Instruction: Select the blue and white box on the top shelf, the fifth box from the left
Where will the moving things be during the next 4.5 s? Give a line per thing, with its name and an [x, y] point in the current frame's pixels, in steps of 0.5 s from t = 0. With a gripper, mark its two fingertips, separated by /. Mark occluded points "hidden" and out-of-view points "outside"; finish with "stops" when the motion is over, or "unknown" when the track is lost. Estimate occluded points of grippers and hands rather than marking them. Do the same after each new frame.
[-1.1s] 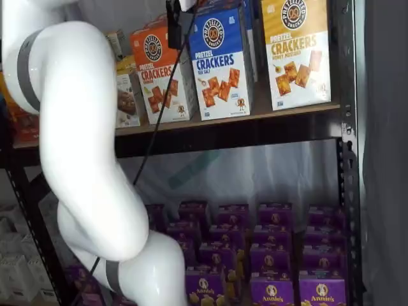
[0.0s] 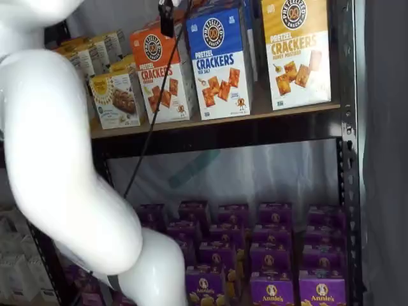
blue and white pretzel crackers box: [221, 64] [221, 64] [221, 64] [220, 64] [220, 64] [219, 65] [218, 65] [218, 65] [216, 66] [207, 69]
black two-finger gripper: [166, 35]/[171, 37] [183, 29]/[188, 30] [199, 34]/[203, 34] [202, 38]/[208, 37] [202, 41]/[207, 40] [201, 45]/[207, 43] [201, 45]/[206, 44] [201, 46]/[206, 45] [199, 46]/[204, 45] [189, 45]/[194, 45]

